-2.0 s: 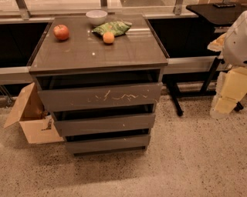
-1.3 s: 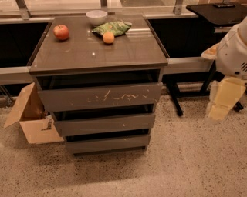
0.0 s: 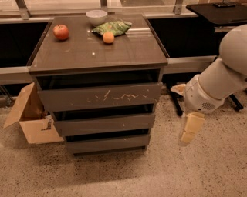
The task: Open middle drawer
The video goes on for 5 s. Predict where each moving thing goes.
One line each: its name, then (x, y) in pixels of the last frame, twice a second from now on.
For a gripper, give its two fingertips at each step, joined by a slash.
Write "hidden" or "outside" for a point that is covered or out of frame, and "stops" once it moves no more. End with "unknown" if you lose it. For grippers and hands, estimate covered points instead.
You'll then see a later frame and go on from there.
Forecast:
robot gripper: (171, 89)/(183, 144) (152, 99)/(166, 149) (136, 108)/(151, 152) (136, 110)/(150, 153) (136, 113)/(149, 153) (136, 114)/(147, 149) (136, 114)/(146, 148) (138, 111)/(145, 144) (139, 109)/(144, 142) (138, 107)/(142, 138) (135, 110)/(138, 134)

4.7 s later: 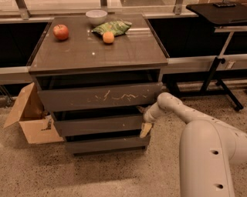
grey drawer: (105, 122) (105, 123) (105, 125) (105, 126) (105, 126) (105, 127) (105, 128) (105, 130) (105, 135) (105, 138) (105, 138)
robot gripper: (137, 107)/(141, 137) (134, 111)/(136, 132) (133, 115)/(133, 128) (132, 117)/(133, 129) (131, 113)/(136, 137) (130, 112)/(136, 142) (128, 118)/(133, 141) (127, 125)/(130, 139) (127, 134)/(129, 141) (127, 140)/(129, 145) (127, 140)/(129, 145)

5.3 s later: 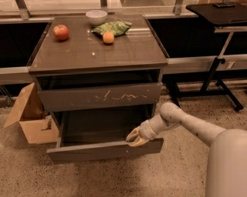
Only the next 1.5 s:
robot gripper: (127, 140)/(129, 145) (126, 136)/(132, 153) (127, 133)/(138, 164) (129, 134)/(142, 169)

